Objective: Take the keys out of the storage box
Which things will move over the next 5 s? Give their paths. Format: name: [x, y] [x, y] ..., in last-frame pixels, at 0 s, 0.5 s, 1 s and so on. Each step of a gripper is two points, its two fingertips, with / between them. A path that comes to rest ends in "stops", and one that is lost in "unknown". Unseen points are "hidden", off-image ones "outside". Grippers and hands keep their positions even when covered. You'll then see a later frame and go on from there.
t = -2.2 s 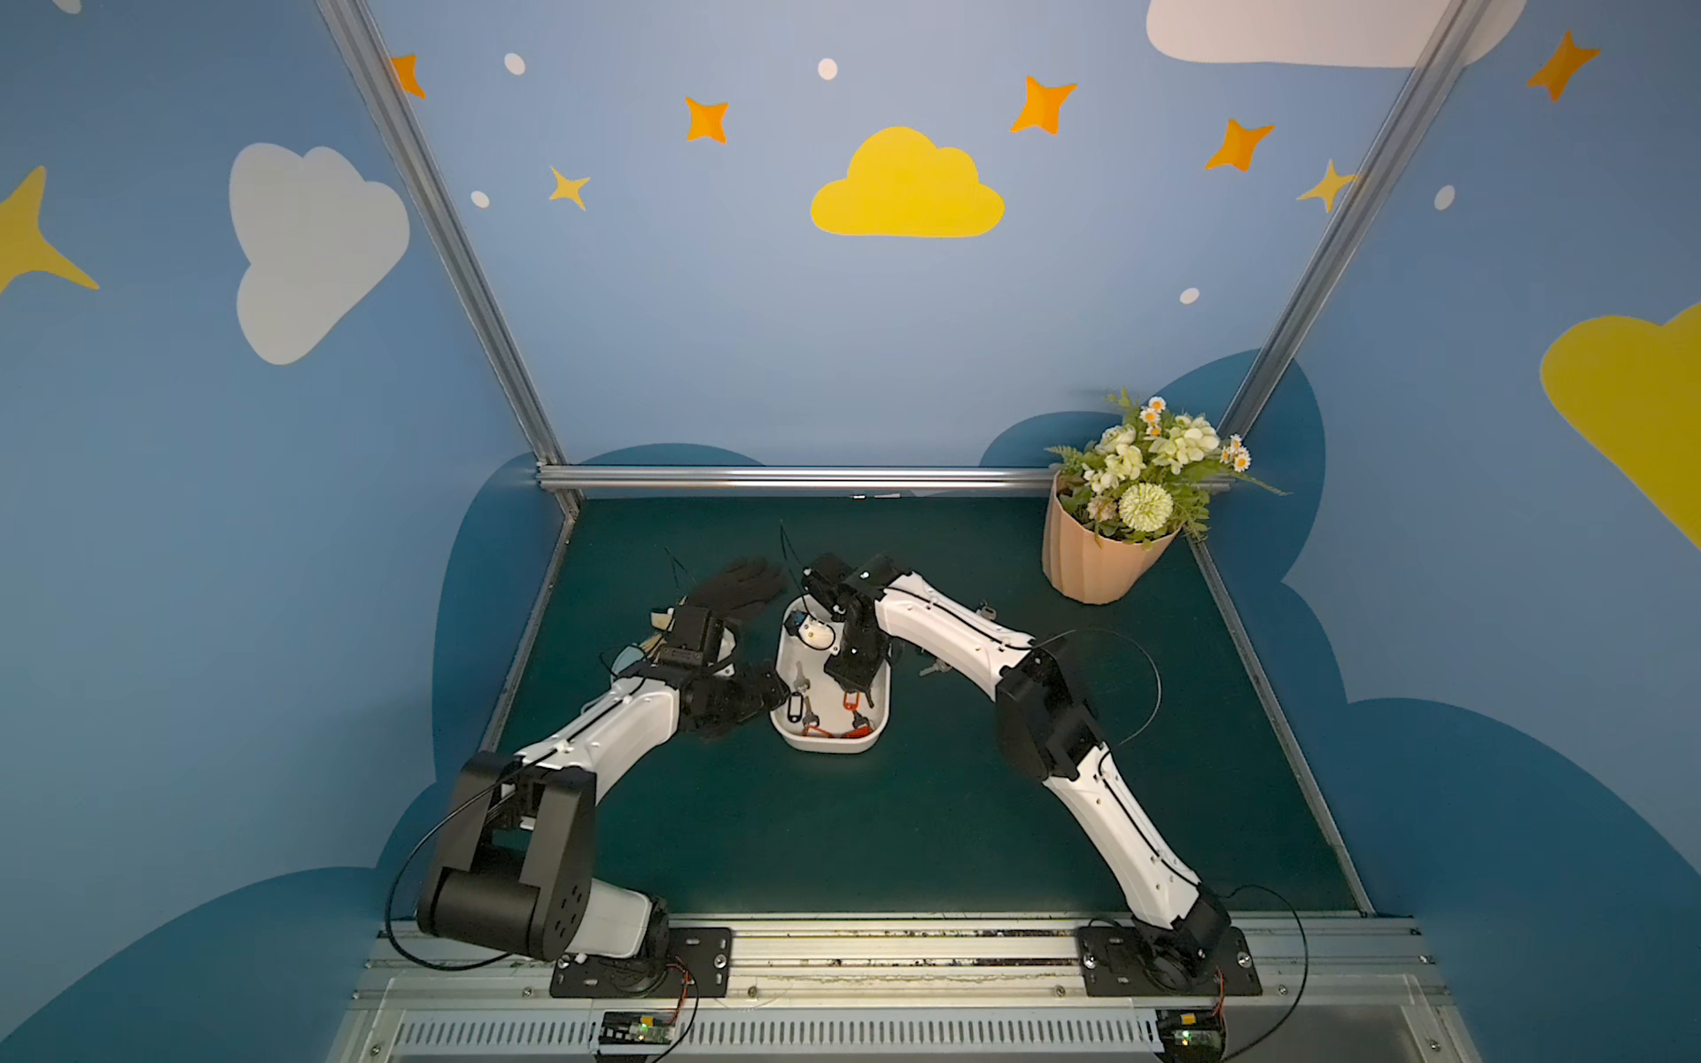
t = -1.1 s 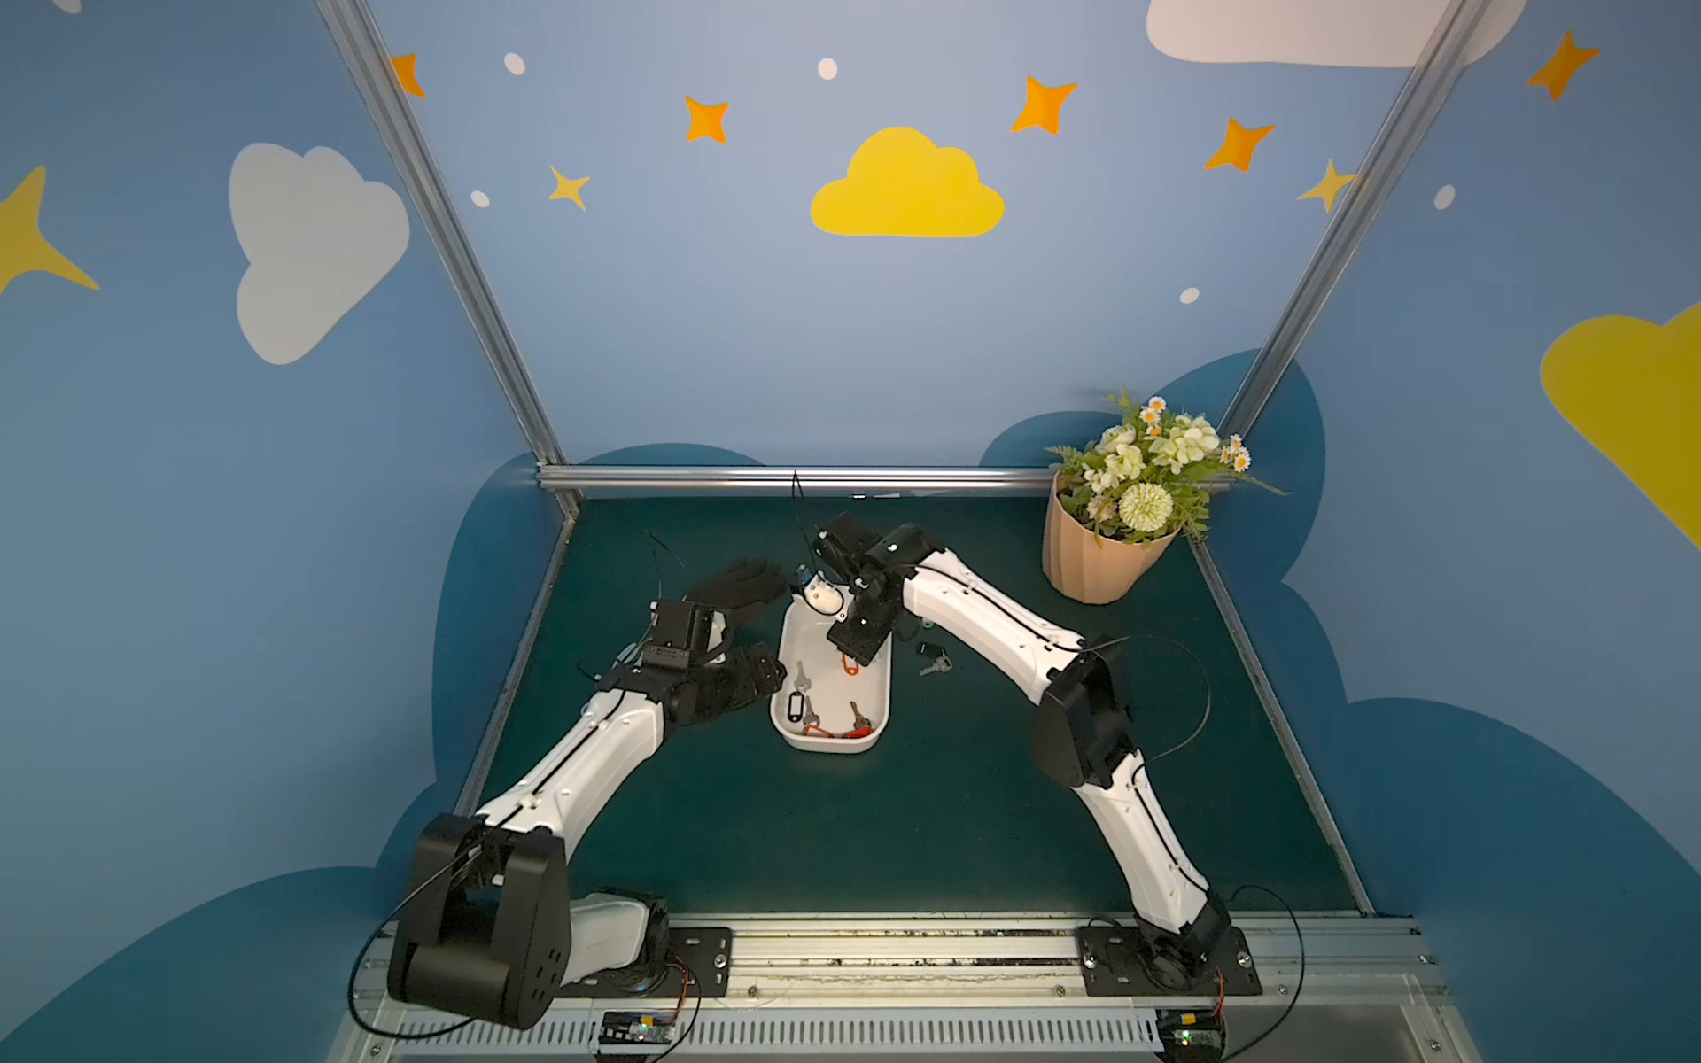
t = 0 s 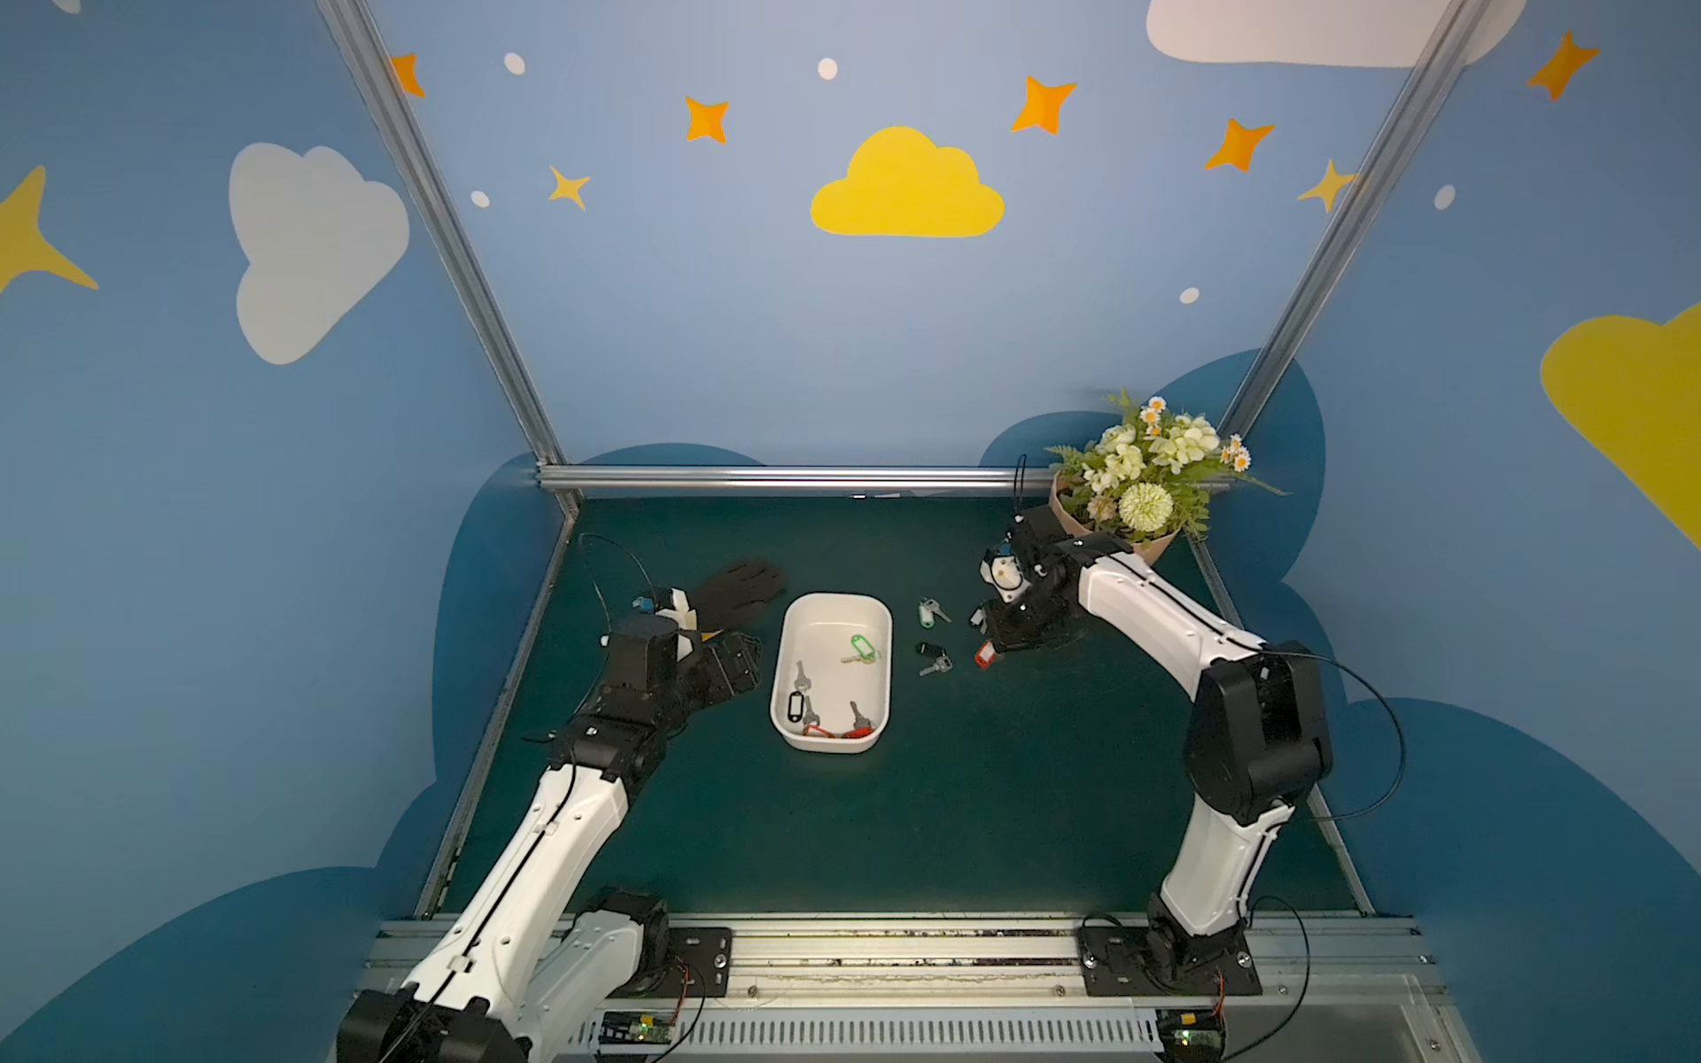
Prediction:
left gripper: [757, 678]/[752, 646] [762, 674]/[756, 643] [775, 662]/[775, 632] [798, 655]/[808, 628] [819, 659]/[835, 635] [839, 663]/[861, 643] [848, 664]/[872, 646] stops
right gripper: [991, 640]/[999, 648] [983, 639]/[991, 647] [981, 643]/[995, 653] [992, 640]/[1010, 655] [1021, 631]/[1038, 651] [1049, 623]/[1065, 647] [1069, 617]/[1083, 646] [1083, 614]/[1093, 646] [1098, 611]/[1103, 646] [1091, 610]/[1101, 645] [1083, 609]/[1099, 644]

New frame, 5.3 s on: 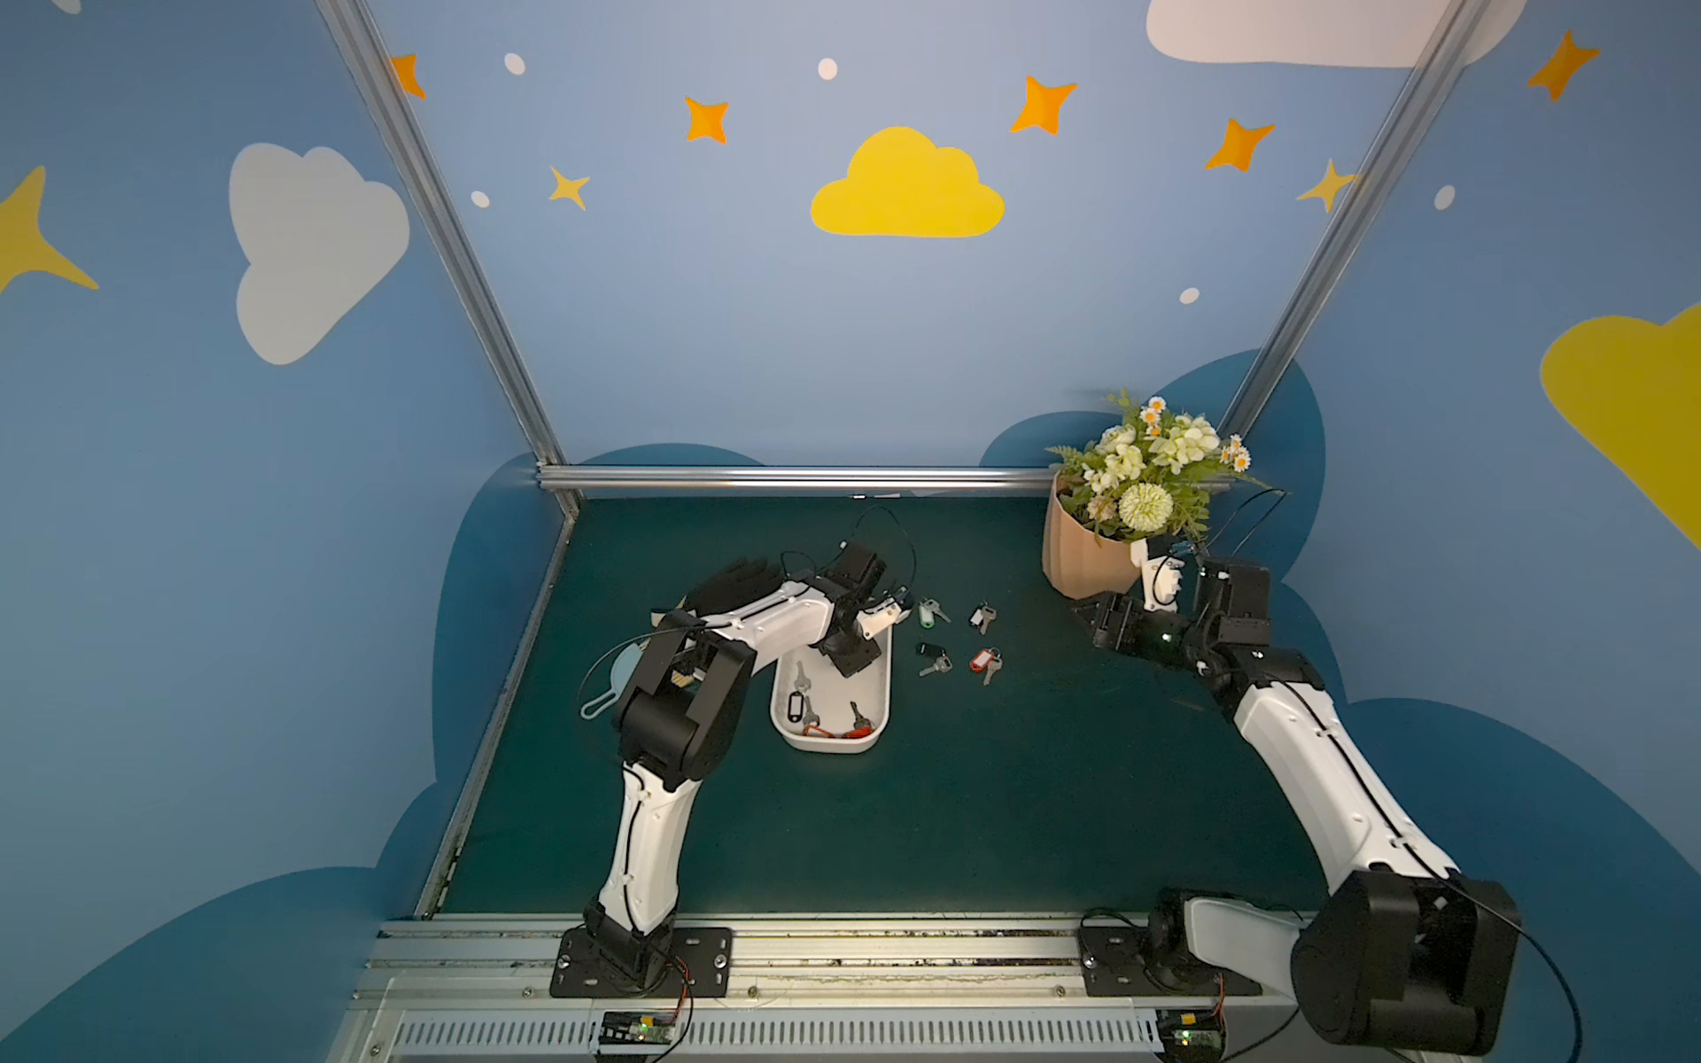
key with green tag: hidden hidden hidden hidden hidden [850, 667] [854, 657] [858, 647] [861, 638] hidden [922, 710]
left gripper: [853, 672]/[877, 654] [850, 670]/[874, 651] [850, 665]/[870, 651] [853, 664]/[867, 653] [853, 664]/[866, 656] [853, 667]/[866, 659] [851, 659]/[866, 649] [850, 651]/[866, 640] [850, 643]/[866, 632] [910, 672]/[923, 661] [922, 701]/[936, 690]

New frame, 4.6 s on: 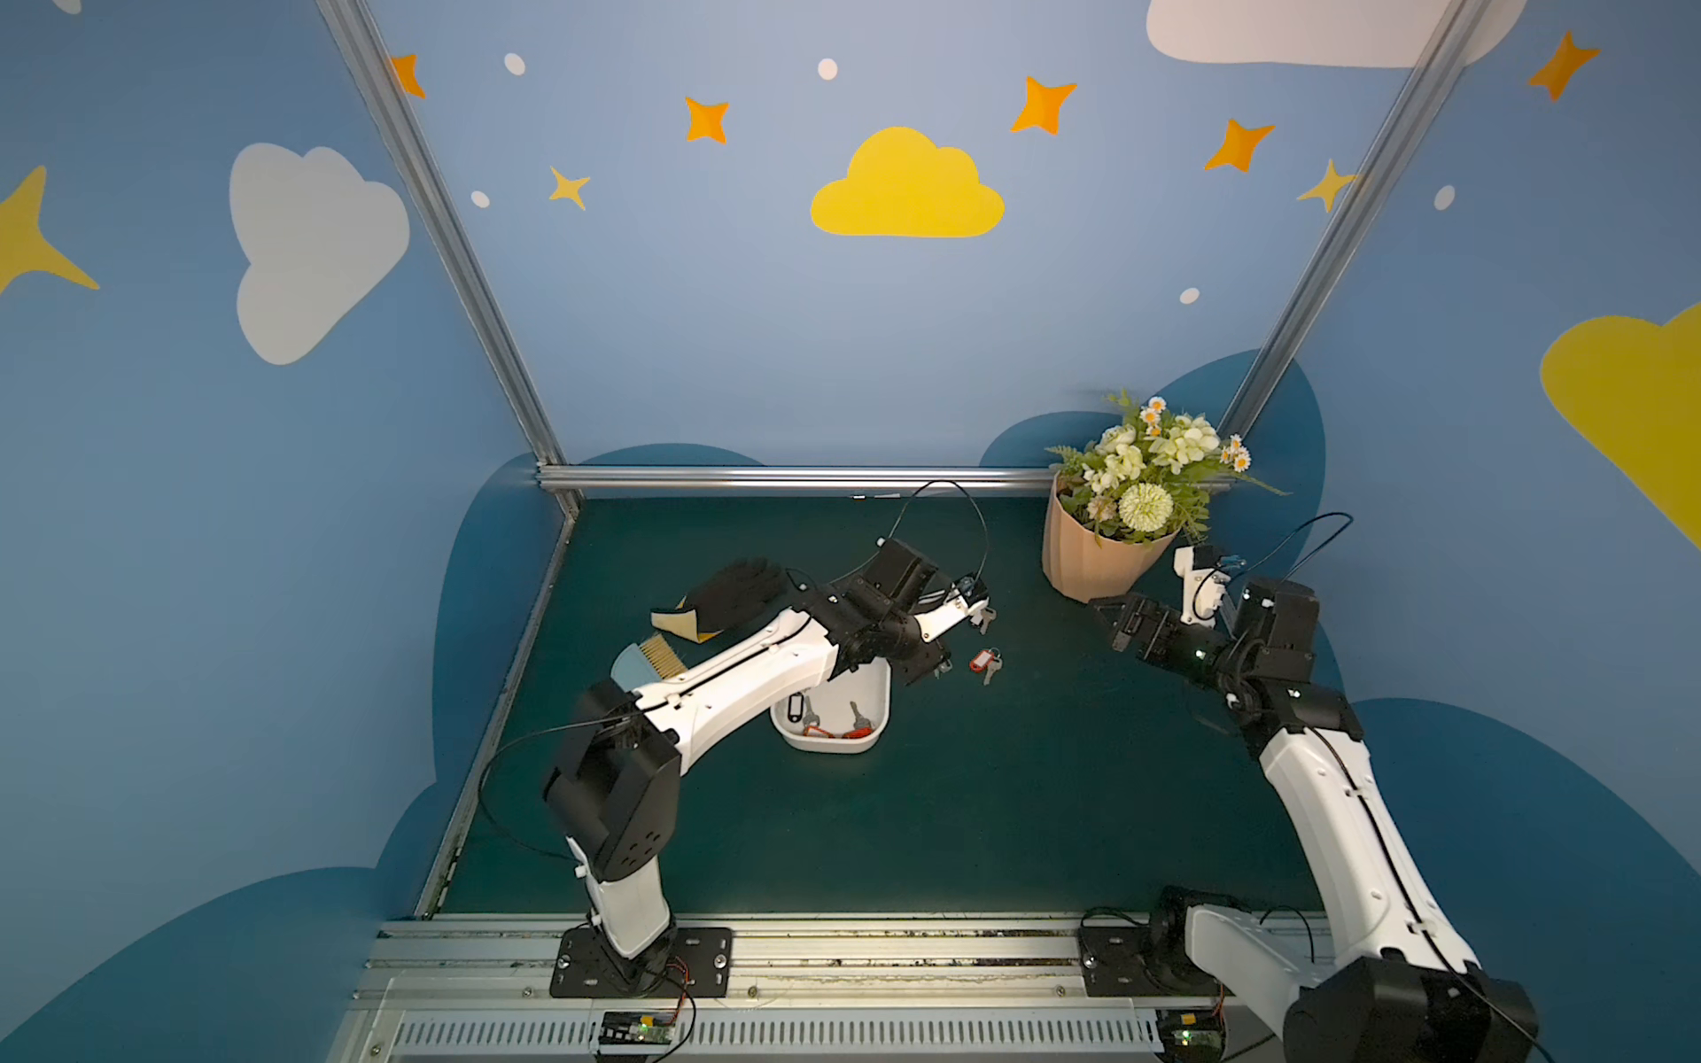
left gripper: [922, 678]/[936, 667] [922, 707]/[936, 696] [928, 702]/[941, 694] [926, 702]/[953, 686] [867, 675]/[889, 647] [800, 664]/[805, 632] [781, 683]/[781, 662] [787, 702]/[784, 686] stops
right gripper: [1095, 606]/[1114, 646] [1098, 609]/[1116, 651] [1100, 611]/[1119, 651] [1096, 611]/[1115, 651] [1032, 613]/[1056, 648] [925, 625]/[944, 656] [813, 648]/[813, 680] [803, 664]/[816, 688] [798, 671]/[816, 691] [795, 679]/[809, 693] [794, 687]/[804, 694]

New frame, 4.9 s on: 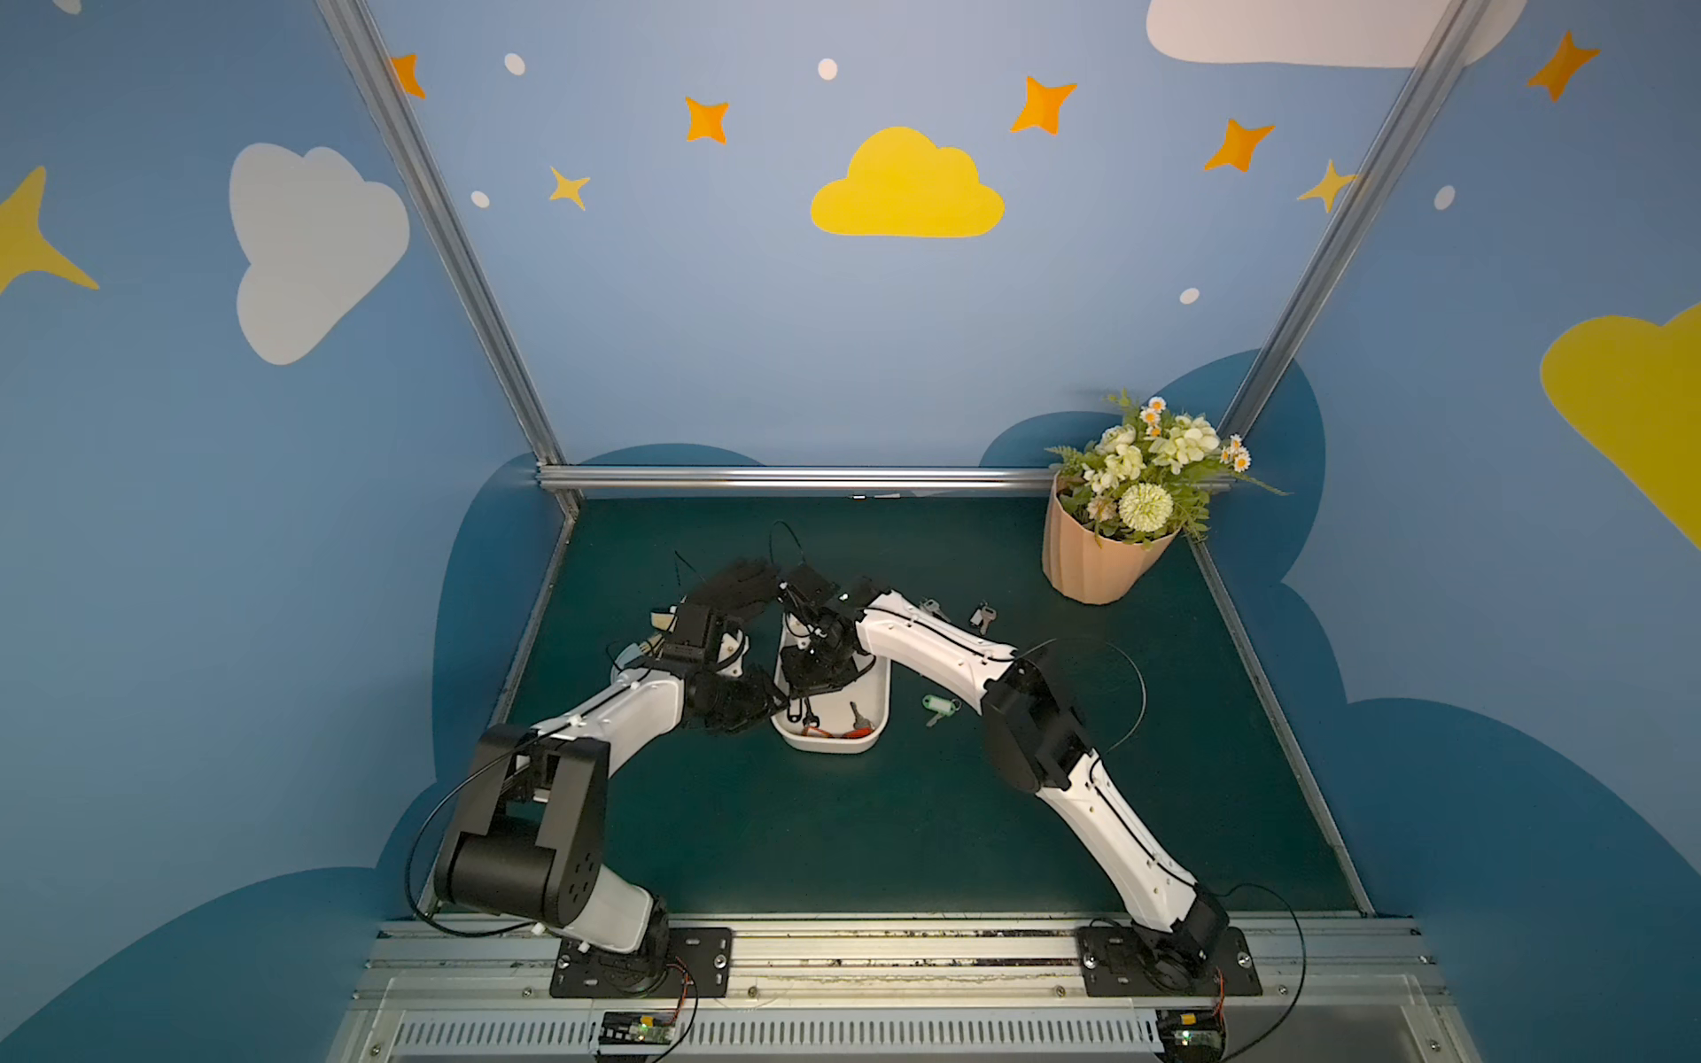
key with black and white tag: [795, 699] [802, 691] [814, 680] [826, 653] [855, 639] [965, 696] [1002, 719] stops
left gripper: [787, 704]/[784, 691] [789, 704]/[784, 691] [789, 704]/[784, 691] [788, 696]/[783, 679] [768, 689]/[765, 667] [764, 692]/[761, 671] [765, 694]/[762, 673] [774, 693]/[771, 675] [781, 687]/[778, 670] [787, 667]/[771, 672] [785, 662]/[771, 666]
right gripper: [792, 688]/[803, 696] [800, 681]/[810, 687] [809, 669]/[820, 674] [818, 647]/[829, 653] [858, 633]/[868, 639] [964, 684]/[975, 692] [1004, 703]/[1015, 711] [1002, 696]/[1013, 704] [1000, 692]/[1017, 704] [1007, 672]/[1031, 688] [1007, 672]/[1031, 688]

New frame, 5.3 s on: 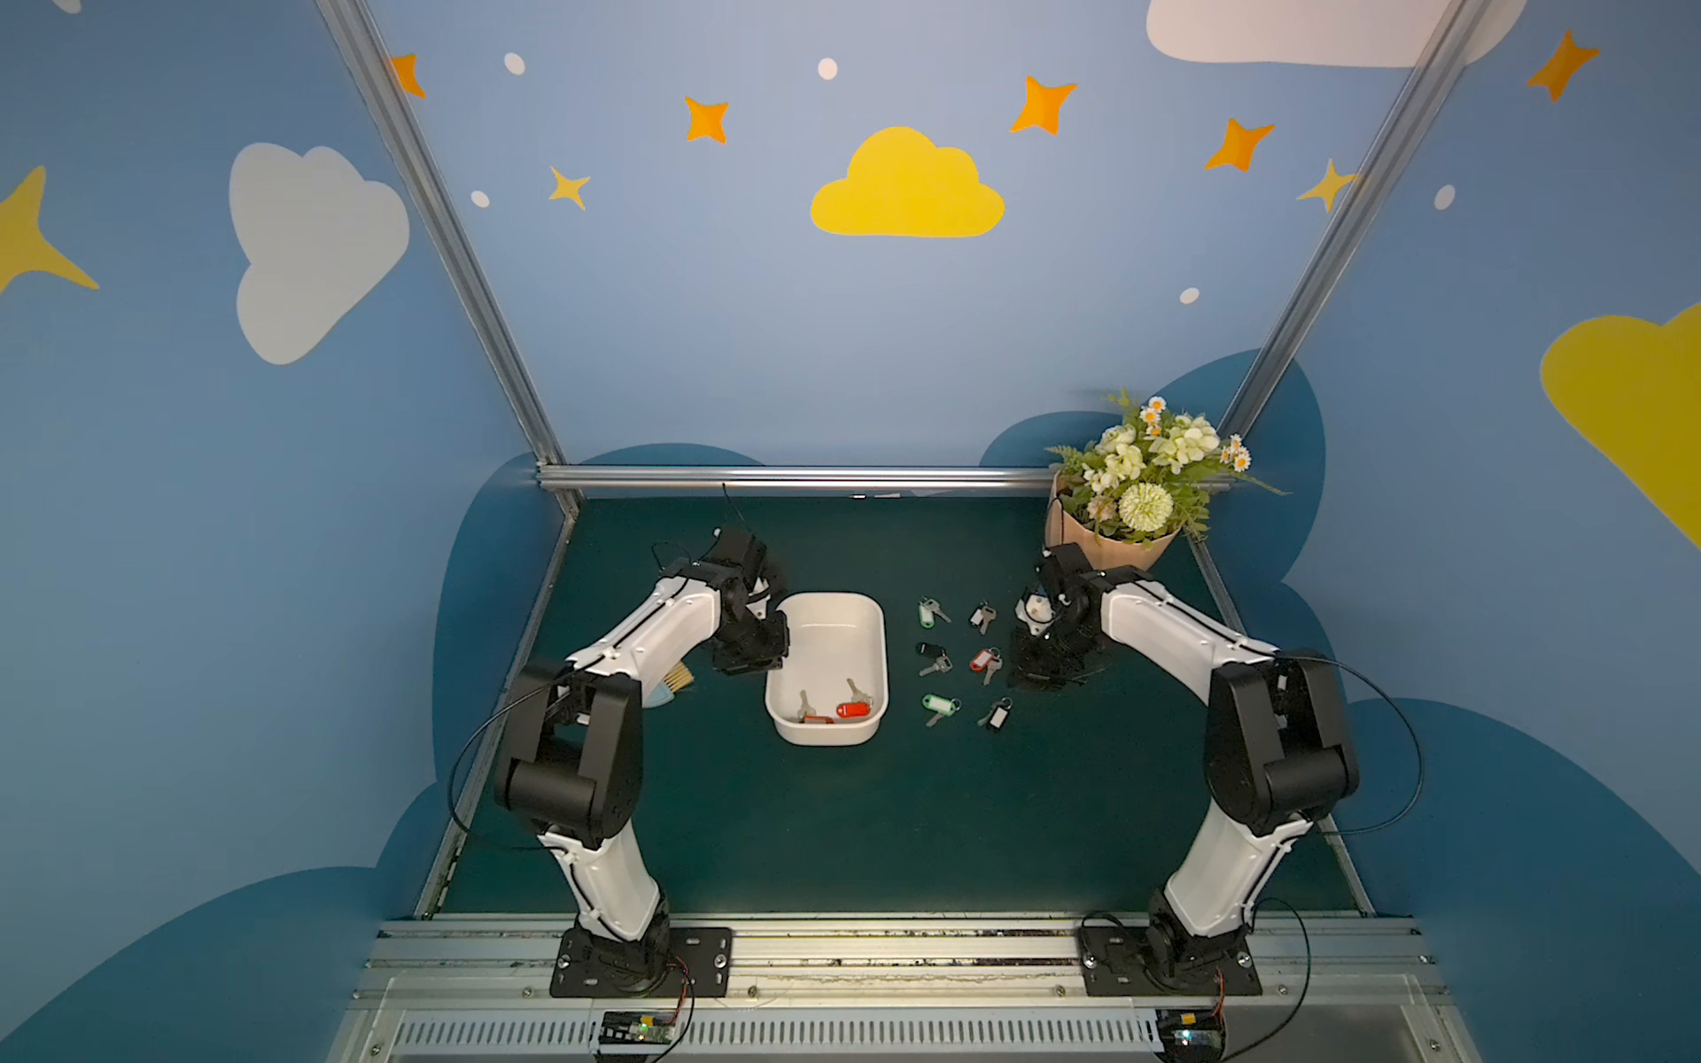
left gripper: [784, 659]/[771, 662] [786, 668]/[771, 669] [792, 674]/[767, 676] [788, 680]/[756, 682] [770, 685]/[747, 679] [749, 689]/[739, 659] stops
right gripper: [1007, 672]/[1031, 688] [992, 665]/[1014, 681] [930, 649]/[949, 665] [857, 652]/[879, 668] [825, 674]/[849, 693] [798, 695]/[822, 712] [794, 704]/[816, 713] [802, 715]/[816, 715] [805, 718]/[816, 715] [823, 706]/[834, 703] [864, 702]/[875, 700]

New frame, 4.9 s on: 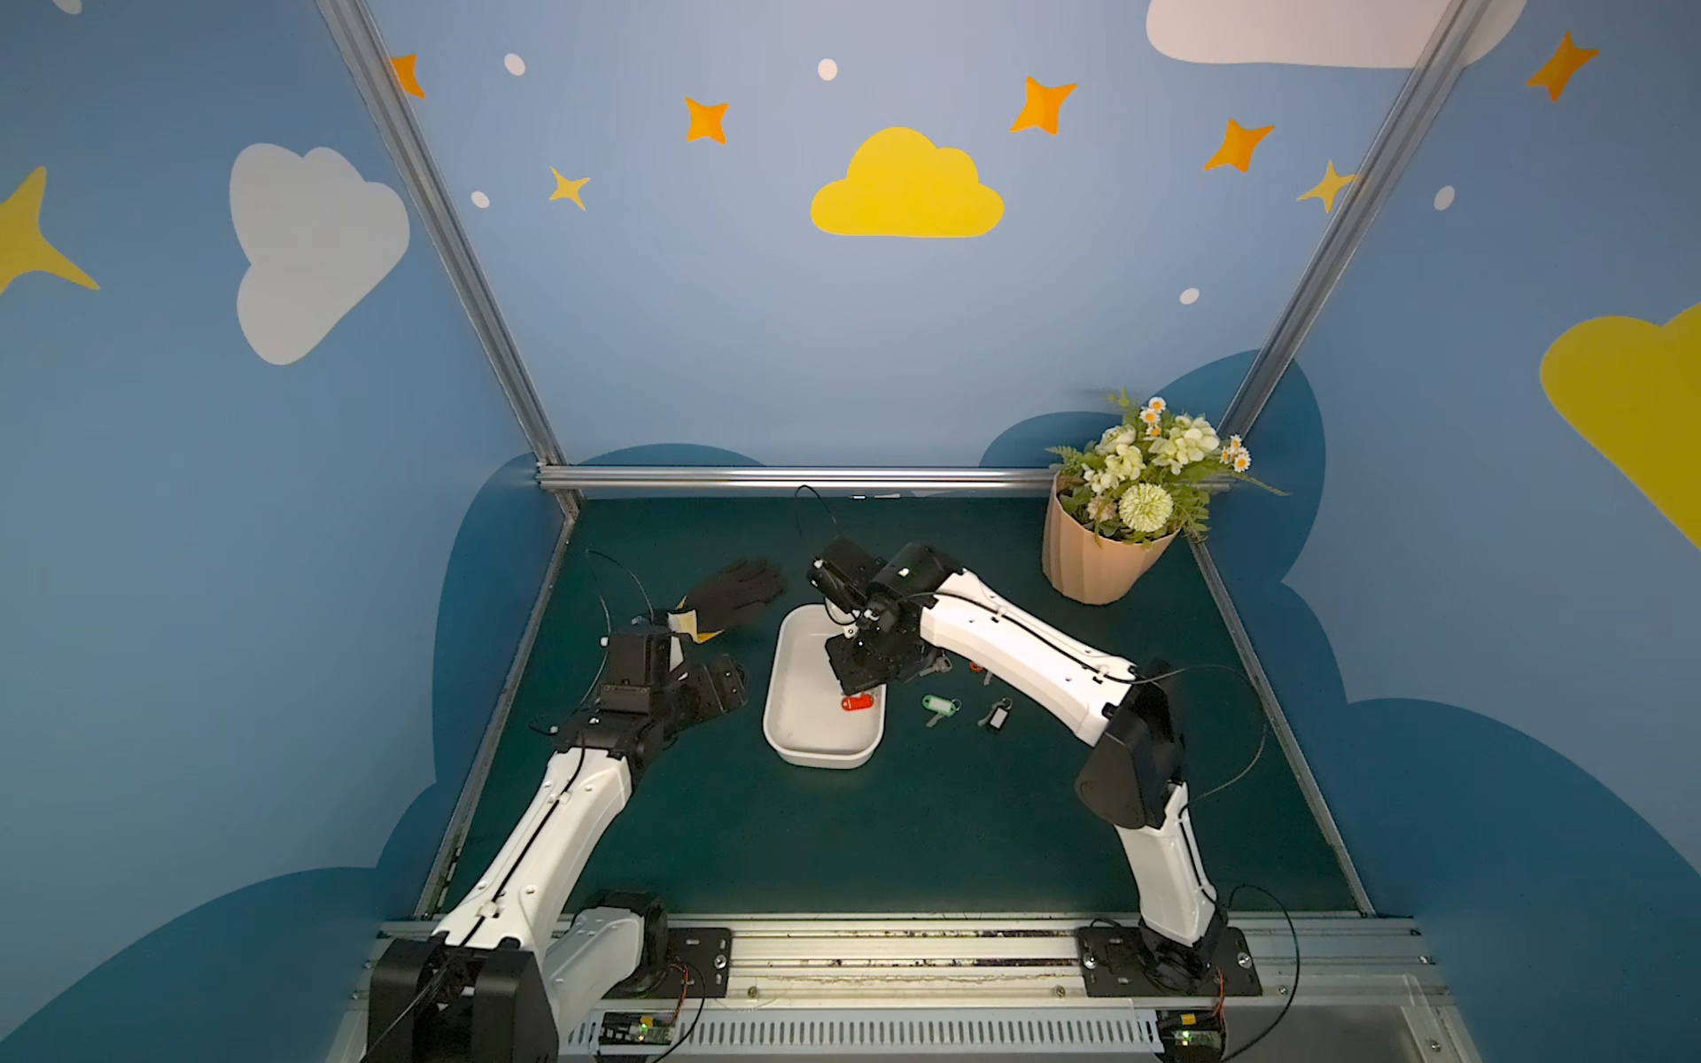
left gripper: [744, 699]/[736, 667] [742, 699]/[734, 667] [741, 699]/[734, 667] [743, 698]/[735, 667] [751, 694]/[743, 663] [769, 684]/[761, 661] [773, 692]/[765, 673] [777, 699]/[769, 684] stops
right gripper: [848, 691]/[858, 688] [930, 749]/[940, 746] [942, 764]/[953, 762] [924, 756]/[951, 751] [910, 736]/[938, 735] [869, 682]/[893, 689] [856, 693]/[880, 693] [843, 703]/[866, 697] [837, 707]/[858, 699] [827, 710]/[848, 699] [837, 694]/[861, 683]

